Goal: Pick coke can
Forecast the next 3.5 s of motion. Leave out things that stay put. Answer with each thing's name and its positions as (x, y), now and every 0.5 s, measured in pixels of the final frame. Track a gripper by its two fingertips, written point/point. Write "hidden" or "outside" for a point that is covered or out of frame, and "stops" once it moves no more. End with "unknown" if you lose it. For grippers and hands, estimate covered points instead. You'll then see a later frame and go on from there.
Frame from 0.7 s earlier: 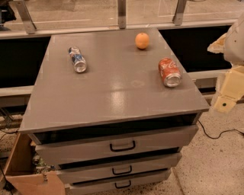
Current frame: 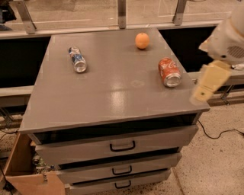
red coke can: (170, 72) (170, 72) (170, 72) (170, 72) (170, 72) (163, 67) (156, 61) (152, 57)
robot gripper: (195, 102)/(199, 48) (179, 93)/(188, 53) (162, 84)/(177, 58) (152, 78)/(171, 62) (156, 76)/(173, 66) (152, 70)/(165, 61) (148, 65)/(157, 56) (145, 61)/(152, 53)

